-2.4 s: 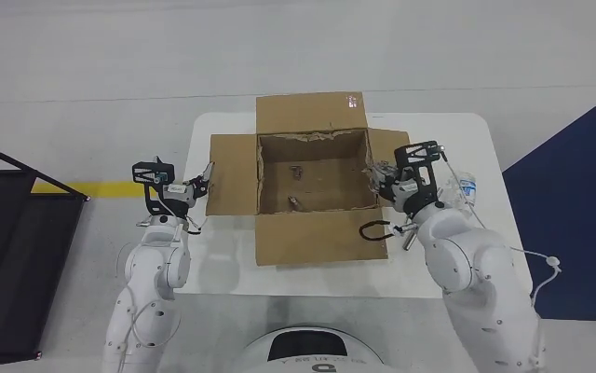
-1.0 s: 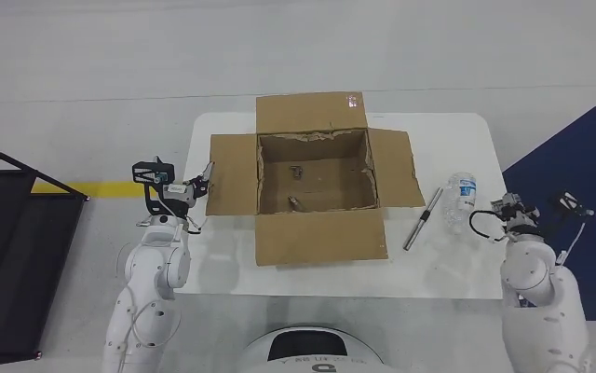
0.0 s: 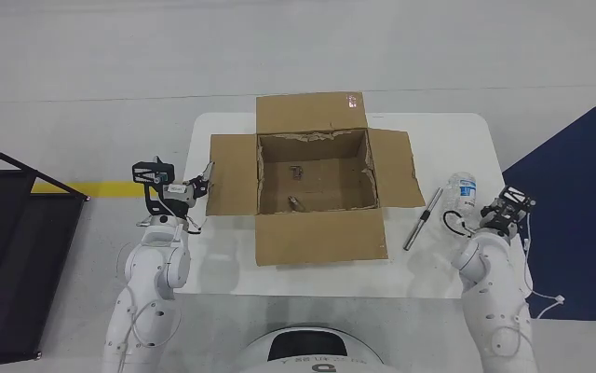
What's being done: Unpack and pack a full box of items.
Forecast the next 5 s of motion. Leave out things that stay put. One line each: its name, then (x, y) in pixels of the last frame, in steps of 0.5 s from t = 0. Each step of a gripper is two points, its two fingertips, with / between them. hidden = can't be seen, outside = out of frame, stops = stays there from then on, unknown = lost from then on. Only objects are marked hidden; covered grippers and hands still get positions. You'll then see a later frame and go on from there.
robot's right gripper: (500, 198)/(517, 207) (489, 199)/(518, 213) (487, 194)/(541, 222) (489, 168)/(546, 200) (489, 166)/(545, 198) (401, 165)/(453, 171) (365, 165)/(418, 166) (363, 165)/(417, 166) (299, 167)/(330, 167) (283, 170)/(303, 169) (283, 171)/(301, 169)

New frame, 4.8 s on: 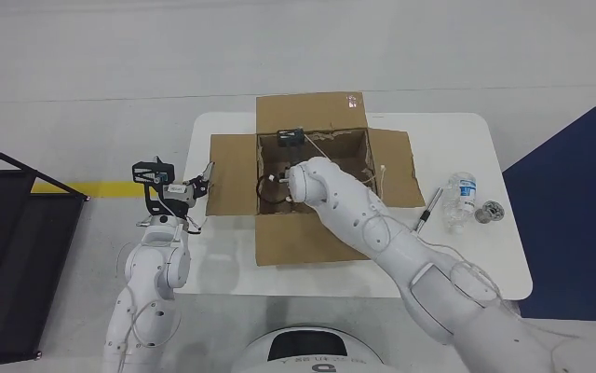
small metal T-fitting: hidden hidden hidden (304, 171) (349, 178) (393, 185) (429, 220) (433, 240) (429, 241) hidden hidden
robot's right gripper: (281, 172)/(302, 170) (286, 172)/(301, 170) (291, 174)/(292, 174) (306, 160)/(307, 160) (404, 176)/(405, 176) (399, 170)/(400, 171) (436, 221)/(437, 222) (435, 234)/(436, 235) (427, 230)/(441, 241) (423, 216)/(429, 220) (348, 183)/(369, 184)

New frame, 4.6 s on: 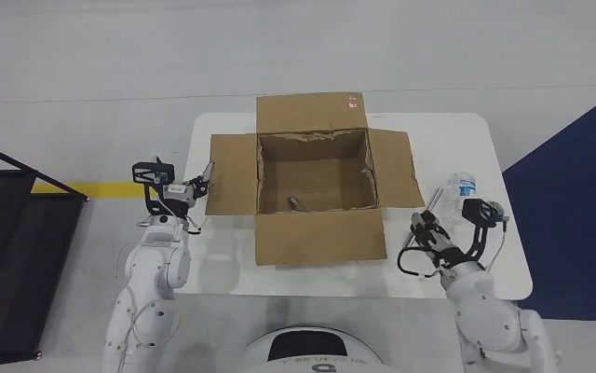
open cardboard box: (316, 176) (316, 176) (316, 176) (316, 176) (312, 196) (312, 196) (312, 196) (313, 193) (315, 189) stops
small brass-coloured part: (296, 204) (296, 204) (296, 204) (296, 204) (294, 225) (294, 225) (294, 225) hidden hidden hidden (316, 186)
robot's right gripper: (411, 211)/(416, 214) (329, 179)/(355, 180) (300, 170)/(354, 175) (285, 197)/(334, 191) (286, 223)/(334, 208) (286, 227)/(332, 211) (285, 234)/(327, 210) (295, 219)/(332, 199) (309, 208)/(325, 200) (311, 209)/(321, 204) (307, 201)/(312, 199)

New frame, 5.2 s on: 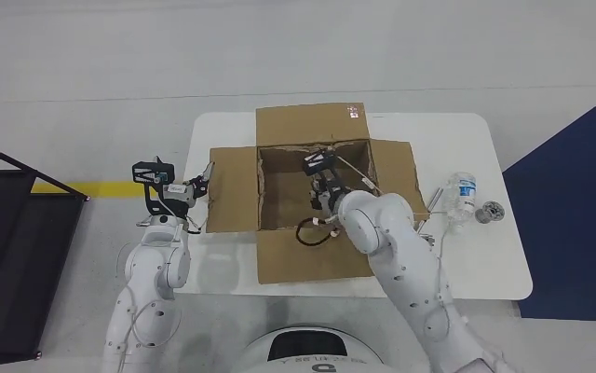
small brass-coloured part: (316, 186) (361, 186) (408, 200) (450, 252) (449, 251) (447, 249) (441, 247) stops
robot's right gripper: (313, 190)/(318, 188) (365, 180)/(370, 179) (403, 199)/(407, 198) (440, 253)/(444, 255) (444, 253)/(448, 255) (440, 246)/(454, 257) (440, 244)/(455, 255) (440, 229)/(466, 254) (439, 229)/(469, 257) (437, 237)/(468, 260) (437, 241)/(451, 250)

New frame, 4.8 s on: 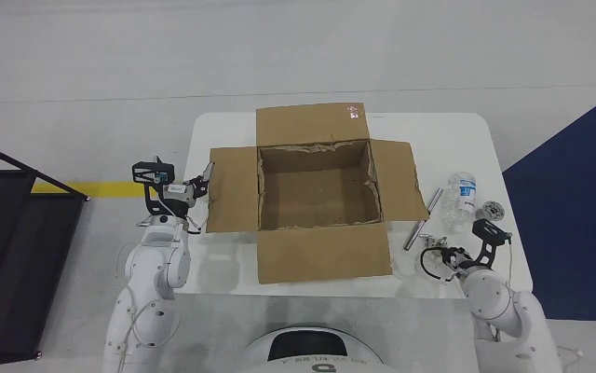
small brass-coloured part: (440, 246) (443, 246) (446, 245) (452, 243) (448, 242) (426, 221) (343, 183) hidden hidden (311, 208) (310, 209)
robot's right gripper: (439, 242)/(454, 252) (435, 239)/(449, 248) (440, 243)/(443, 245) (449, 241)/(452, 243) (447, 240)/(449, 242) (423, 222)/(426, 221) (341, 186)/(345, 185) (321, 186)/(325, 186) (314, 185)/(346, 184) (368, 188)/(420, 186) (412, 206)/(454, 211)

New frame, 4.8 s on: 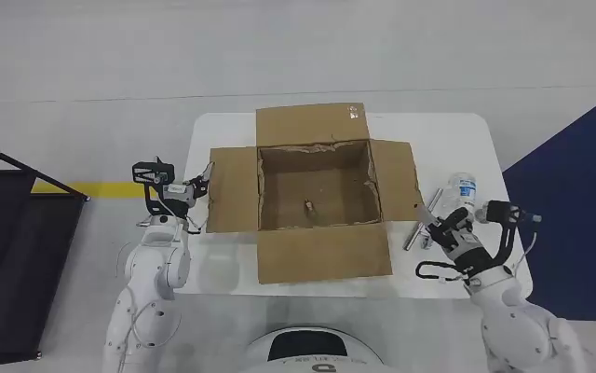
thick metal cylinder: (490, 213) (490, 213) (489, 213) (488, 213) (489, 216) (486, 222) (491, 216) (503, 204) (508, 198) (528, 201) (471, 180)
robot's right gripper: (413, 206)/(454, 211) (473, 205)/(497, 236) (511, 197)/(519, 237) (495, 193)/(510, 223) (493, 200)/(501, 214) (516, 215)/(516, 215) (503, 209)/(510, 223) (499, 188)/(528, 229) (497, 189)/(521, 214) (519, 193)/(533, 210) (468, 184)/(485, 193)

